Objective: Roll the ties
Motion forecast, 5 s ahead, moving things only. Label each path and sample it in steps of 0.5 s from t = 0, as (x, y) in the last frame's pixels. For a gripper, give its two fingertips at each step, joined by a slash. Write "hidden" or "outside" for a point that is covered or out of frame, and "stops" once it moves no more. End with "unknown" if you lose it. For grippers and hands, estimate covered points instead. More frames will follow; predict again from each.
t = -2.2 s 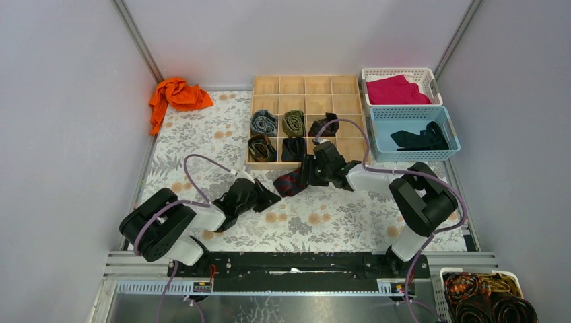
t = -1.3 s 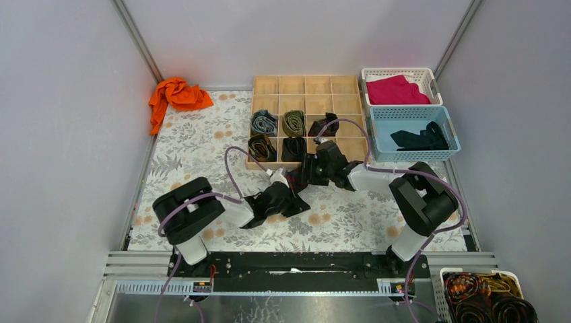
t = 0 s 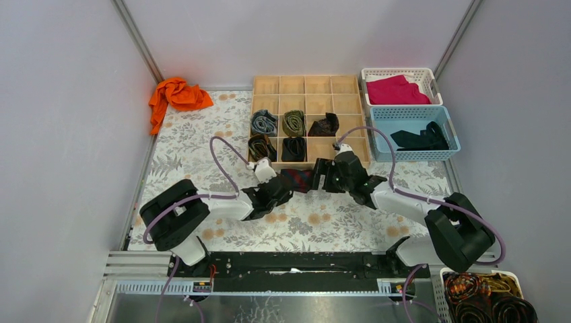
red and navy striped tie: (297, 180) (298, 180) (296, 181) (293, 181) (292, 181) (289, 181) (285, 180) (283, 180) (280, 179) (277, 178) (275, 176)
robot's left gripper: (288, 190)/(288, 190) (293, 193)/(293, 193) (292, 193)/(292, 193) (289, 193)/(289, 193) (283, 192)/(283, 192) (280, 191)/(280, 191) (275, 193)/(275, 193) (274, 194)/(274, 194) (267, 186)/(267, 186) (265, 182)/(265, 182) (266, 181)/(266, 181)
robot's right gripper: (307, 182)/(324, 184) (311, 173)/(327, 178) (301, 170)/(314, 175) (301, 178)/(314, 183) (304, 177)/(319, 181) (293, 181)/(306, 185) (291, 181)/(304, 185) (288, 179)/(301, 182) (282, 179)/(295, 181) (279, 178)/(294, 179) (271, 181)/(284, 180)

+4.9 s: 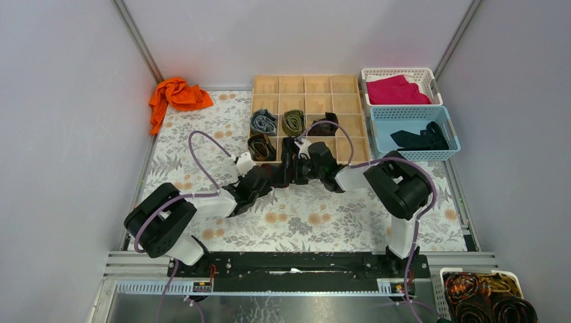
robot's left gripper: (266, 181)/(266, 181) (267, 181)/(267, 181) (267, 179)/(267, 179) (263, 182)/(263, 182) (257, 183)/(257, 183) (252, 184)/(252, 184) (254, 189)/(254, 189) (258, 184)/(258, 184) (259, 179)/(259, 179) stops
robot's right gripper: (272, 181)/(285, 180) (266, 177)/(277, 178) (263, 176)/(272, 177) (266, 176)/(271, 177) (266, 177)/(271, 178) (271, 183)/(277, 182) (265, 190)/(277, 187) (262, 189)/(279, 185) (267, 185)/(282, 185) (267, 184)/(279, 186) (280, 179)/(294, 183)

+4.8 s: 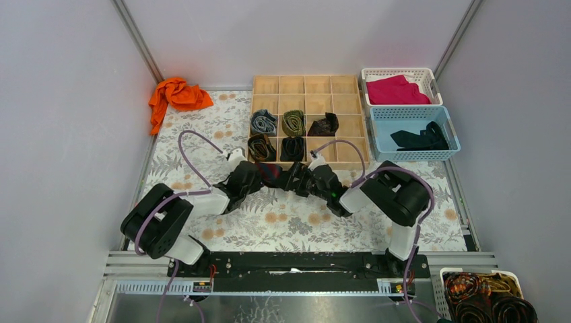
robot's left gripper: (259, 177)/(259, 177) (254, 176)/(254, 176) (253, 179)/(253, 179) (255, 179)/(255, 179) (260, 177)/(260, 177) (259, 177)/(259, 177) (257, 186)/(257, 186) (252, 193)/(252, 193) (256, 185)/(256, 185) (253, 187)/(253, 187) (248, 189)/(248, 189)
robot's right gripper: (274, 181)/(286, 185) (285, 176)/(300, 180) (277, 179)/(289, 183) (276, 178)/(289, 181) (269, 178)/(280, 182) (264, 181)/(274, 184) (270, 178)/(285, 180) (289, 172)/(290, 172) (274, 175)/(275, 175) (267, 188)/(271, 187) (276, 185)/(289, 183)

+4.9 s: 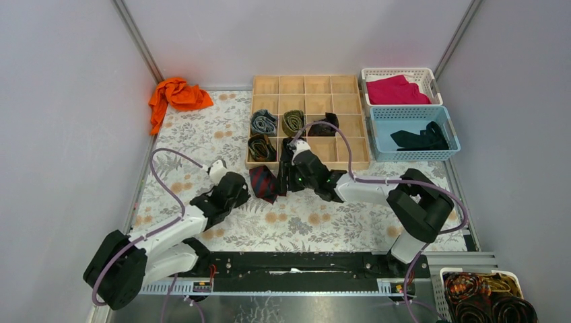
red and navy striped tie: (265, 183) (268, 182) (267, 182) (265, 182) (272, 182) (277, 184) (283, 185) (282, 184) (280, 182) (278, 180) (275, 177)
robot's left gripper: (247, 190)/(247, 190) (256, 182)/(256, 182) (255, 183)/(255, 183) (254, 188)/(254, 188) (252, 186)/(252, 186) (258, 182)/(258, 182) (266, 182)/(266, 182) (266, 184)/(266, 184) (270, 183)/(270, 183) stops
robot's right gripper: (275, 184)/(287, 181) (283, 182)/(291, 183) (271, 182)/(279, 183) (266, 184)/(273, 184) (276, 182)/(288, 183) (287, 187)/(300, 187) (296, 196)/(309, 197) (288, 192)/(300, 194) (284, 190)/(295, 192) (278, 186)/(289, 189) (272, 179)/(283, 182)

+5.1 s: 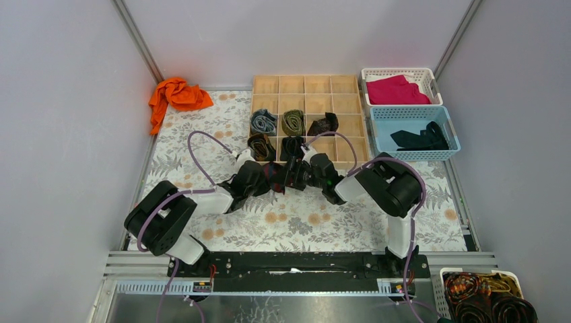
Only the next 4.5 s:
red and navy striped tie: (275, 177) (275, 177) (276, 177) hidden hidden hidden (322, 151) stops
robot's left gripper: (271, 181)/(271, 181) (271, 181)/(271, 181) (267, 184)/(267, 184) (262, 186)/(262, 186) (264, 179)/(264, 179) (266, 175)/(266, 175) (264, 174)/(264, 174) stops
robot's right gripper: (271, 179)/(281, 182) (273, 181)/(277, 182) (274, 183)/(279, 183) (284, 180)/(290, 179) (315, 166)/(322, 165) (321, 153)/(328, 153) (320, 152)/(327, 151) (323, 154)/(329, 153) (316, 151)/(337, 149) (321, 141)/(345, 140)

